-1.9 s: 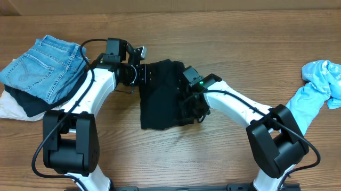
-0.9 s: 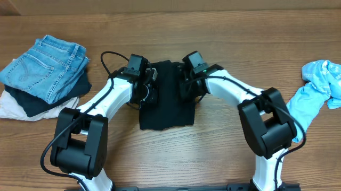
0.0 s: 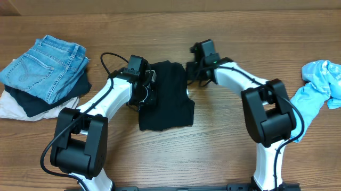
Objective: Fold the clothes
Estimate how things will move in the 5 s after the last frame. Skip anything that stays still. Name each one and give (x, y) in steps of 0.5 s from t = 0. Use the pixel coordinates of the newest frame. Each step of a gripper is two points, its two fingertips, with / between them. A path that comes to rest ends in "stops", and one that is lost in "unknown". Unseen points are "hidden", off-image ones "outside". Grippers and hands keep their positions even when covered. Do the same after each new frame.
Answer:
black folded garment: (165, 96) (164, 96) (164, 97) (164, 97) (164, 97) (167, 97) (167, 101) (168, 101) (179, 95) (198, 88) (198, 88)
robot's left gripper: (150, 102)/(156, 101) (133, 54)/(142, 53) (139, 80)/(146, 80) (117, 75)/(139, 69) (133, 105)/(152, 95) (144, 100)/(161, 91) (148, 106)/(154, 103) (126, 73)/(142, 65) (126, 73)/(142, 68) (142, 79)/(162, 78) (153, 85)/(172, 82)
robot's right gripper: (190, 72)/(190, 72) (177, 65)/(178, 65) (184, 92)/(184, 92) (194, 92)/(204, 92) (179, 85)/(179, 85) (178, 100)/(178, 100) (173, 100)/(173, 100) (167, 117)/(168, 117) (209, 98)/(209, 98) (192, 81)/(194, 81) (190, 88)/(190, 88)

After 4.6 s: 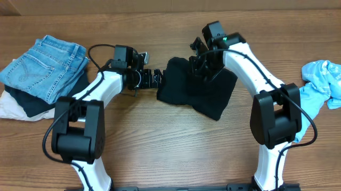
black folded garment: (198, 88) (198, 88) (200, 89) (205, 93) (120, 30) (59, 48) (48, 60) (44, 67) stops
robot's left gripper: (145, 81)/(164, 79) (156, 85)/(174, 84) (174, 83)/(185, 81) (186, 88)/(186, 88) (122, 32)/(123, 32) (40, 50)/(41, 49) (21, 78)/(22, 77) (4, 107)/(22, 84) (58, 94)/(89, 89) (78, 100)/(111, 104) (83, 97)/(113, 100)
robot's right gripper: (187, 78)/(187, 78) (190, 88)/(190, 88) (191, 88)/(191, 88) (195, 93)/(195, 93) (219, 78)/(220, 78) (220, 83)/(221, 83) (221, 85)/(221, 85) (221, 86)/(221, 86) (226, 74)/(233, 76) (234, 81)/(262, 80) (239, 92)/(269, 87)

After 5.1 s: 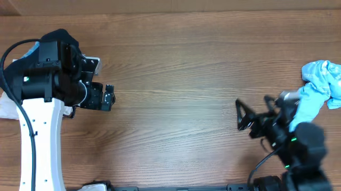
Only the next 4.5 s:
robot's left gripper: (84, 97)/(114, 100) (85, 97)/(114, 99) (85, 97)/(114, 99) (69, 74)/(105, 80) (94, 116)/(124, 123) (101, 120)/(129, 128) stops
robot's right gripper: (235, 103)/(262, 99) (227, 124)/(251, 120) stops

